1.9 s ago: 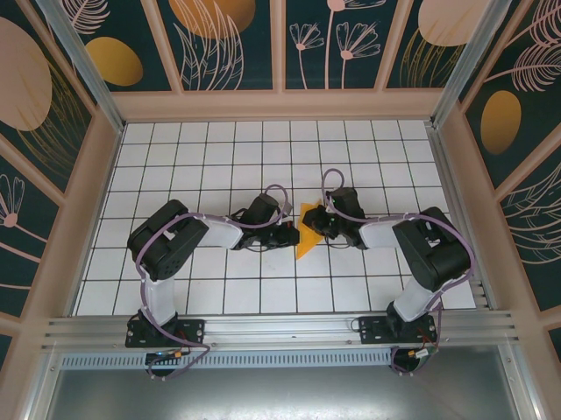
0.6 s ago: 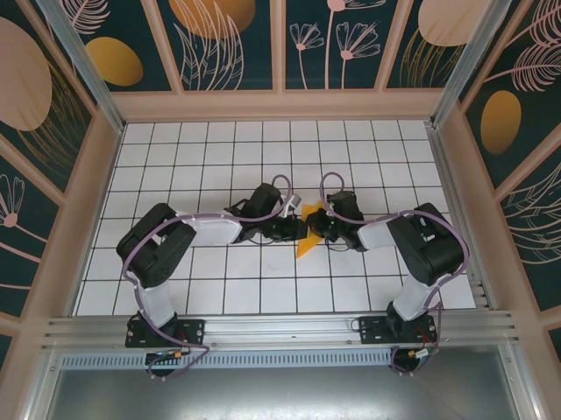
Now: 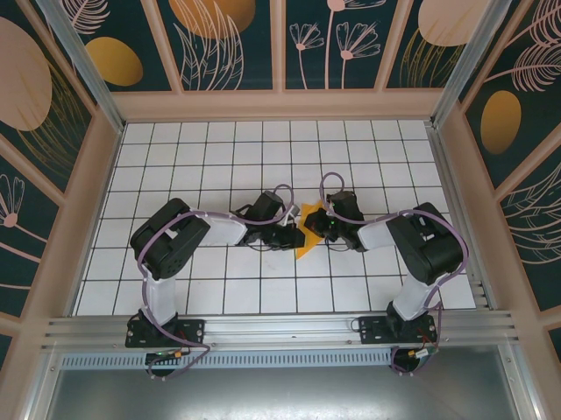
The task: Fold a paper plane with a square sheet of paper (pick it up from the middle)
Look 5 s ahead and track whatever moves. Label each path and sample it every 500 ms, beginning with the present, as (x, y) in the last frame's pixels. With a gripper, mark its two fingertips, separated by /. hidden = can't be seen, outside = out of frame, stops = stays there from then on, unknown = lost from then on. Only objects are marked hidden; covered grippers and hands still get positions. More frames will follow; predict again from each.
orange folded paper: (311, 226) (311, 226) (311, 226) (310, 225) (308, 225) (308, 225) (308, 225) (309, 226) (315, 221) (321, 216) (313, 221)
robot's left gripper: (304, 245)/(306, 245) (301, 250)/(304, 250) (290, 263)/(292, 263) (295, 237)/(297, 237) (303, 237)/(305, 237) (299, 243)/(300, 243) (299, 245)/(299, 244) (299, 245)/(299, 244) (298, 246)/(299, 245) (289, 249)/(290, 249) (301, 238)/(302, 238)
robot's right gripper: (306, 223)/(306, 223) (305, 223)/(306, 223) (305, 223)/(306, 223) (302, 222)/(303, 222) (302, 221)/(302, 222) (302, 221)/(302, 222) (304, 221)/(305, 221) (302, 229)/(302, 229) (316, 220)/(317, 220) (320, 214)/(321, 214) (303, 226)/(304, 226)

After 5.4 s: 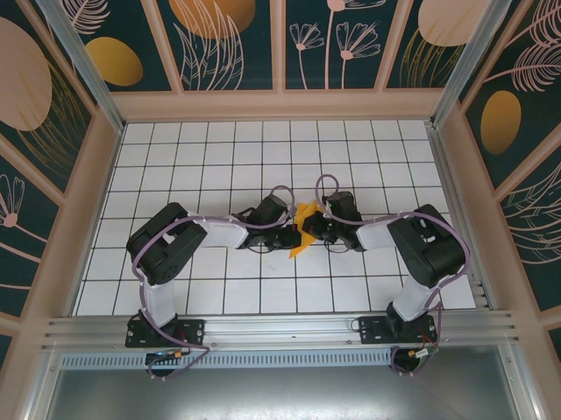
robot's right gripper: (303, 226)/(304, 227) (300, 217)/(301, 218) (303, 221)/(304, 221) (316, 207)/(317, 208) (330, 193)/(331, 194) (307, 202)/(308, 203) (304, 218)/(305, 218) (323, 197)/(323, 197) (303, 205)/(303, 206) (304, 215)/(304, 215) (304, 215)/(304, 215)

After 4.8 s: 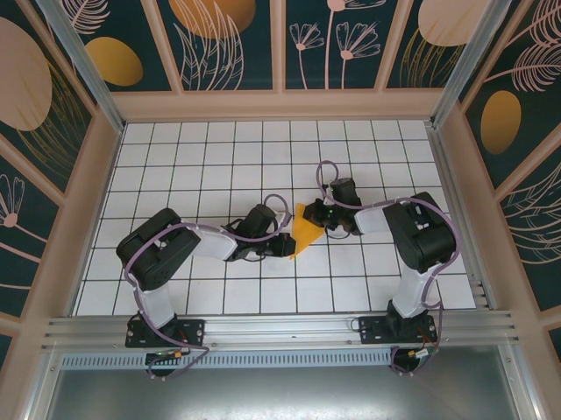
robot's left gripper: (295, 250)/(295, 250) (287, 256)/(287, 256) (299, 244)/(300, 244) (294, 254)/(295, 254) (280, 260)/(280, 260) (300, 233)/(301, 233) (296, 239)/(296, 239) (295, 239)/(296, 239) (293, 243)/(294, 243) (290, 249)/(293, 249) (283, 226)/(290, 227)
robot's right gripper: (304, 215)/(304, 215) (304, 215)/(304, 215) (304, 215)/(304, 215) (304, 215)/(304, 215) (304, 215)/(304, 215) (304, 214)/(304, 214) (303, 214)/(303, 214) (299, 223)/(299, 223) (324, 199)/(324, 199) (321, 202)/(326, 206) (311, 227)/(321, 234)

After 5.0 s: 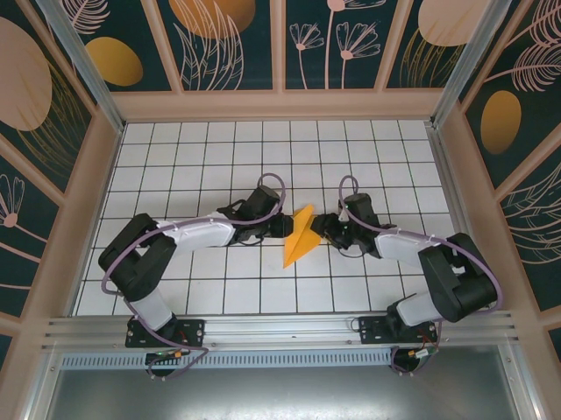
orange folded paper: (302, 234) (302, 234) (302, 234) (301, 234) (299, 234) (297, 233) (296, 231) (298, 231) (298, 230) (298, 230) (305, 201)
robot's left gripper: (282, 226)/(290, 227) (283, 229)/(291, 230) (283, 232)/(292, 233) (284, 232)/(293, 233) (285, 232)/(292, 232) (285, 232)/(291, 232) (285, 232)/(292, 232) (284, 231)/(291, 231) (284, 231)/(291, 232) (273, 233)/(284, 233) (239, 215)/(255, 212)
robot's right gripper: (312, 227)/(321, 234) (313, 230)/(322, 239) (313, 233)/(322, 241) (313, 233)/(322, 242) (307, 229)/(316, 238) (301, 222)/(309, 231) (299, 220)/(304, 226) (300, 221)/(306, 227) (299, 222)/(304, 226) (300, 223)/(301, 224) (306, 195)/(307, 195)

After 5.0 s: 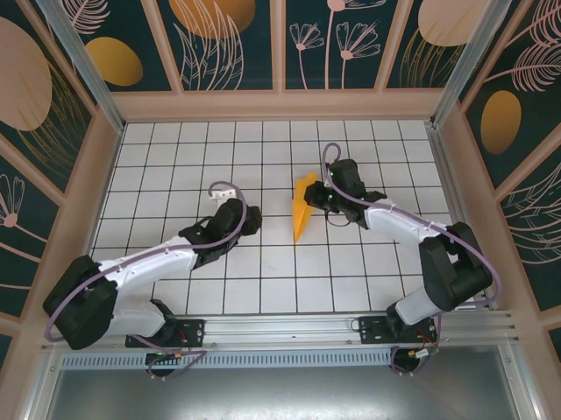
orange folded paper: (305, 201) (316, 194) (303, 202) (289, 210) (278, 216) stops
robot's left gripper: (238, 215)/(254, 211) (203, 219)/(224, 208) (191, 221)/(210, 207) (197, 225)/(218, 212) (229, 220)/(252, 212) (244, 222)/(266, 214) (257, 223)/(273, 215) (266, 220)/(276, 213) (271, 216)/(272, 215) stops
robot's right gripper: (306, 195)/(307, 195) (317, 183)/(318, 183) (283, 207)/(288, 205) (278, 194)/(287, 196) (278, 208)/(279, 208) (289, 216)/(290, 216) (290, 216)/(291, 216) (290, 216)/(291, 216) (290, 213)/(293, 215) (293, 223)/(301, 221) (277, 240)/(289, 229)

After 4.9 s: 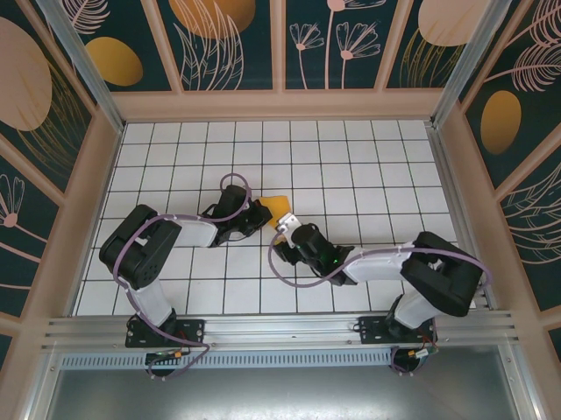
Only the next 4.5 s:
robot's left gripper: (271, 216)/(271, 215) (271, 216)/(271, 216) (271, 216)/(272, 216) (269, 216)/(272, 214) (232, 209)/(249, 195) (231, 215)/(246, 202) (234, 216)/(249, 204) (235, 220)/(250, 208) (244, 218)/(254, 210) (256, 217)/(262, 212)
robot's right gripper: (277, 240)/(289, 230) (278, 236)/(285, 229) (283, 234)/(287, 230) (284, 231)/(285, 230) (283, 224)/(283, 224) (277, 231)/(278, 231) (277, 236)/(277, 236) (281, 237)/(282, 237) (284, 235)/(284, 235) (286, 235)/(287, 235)

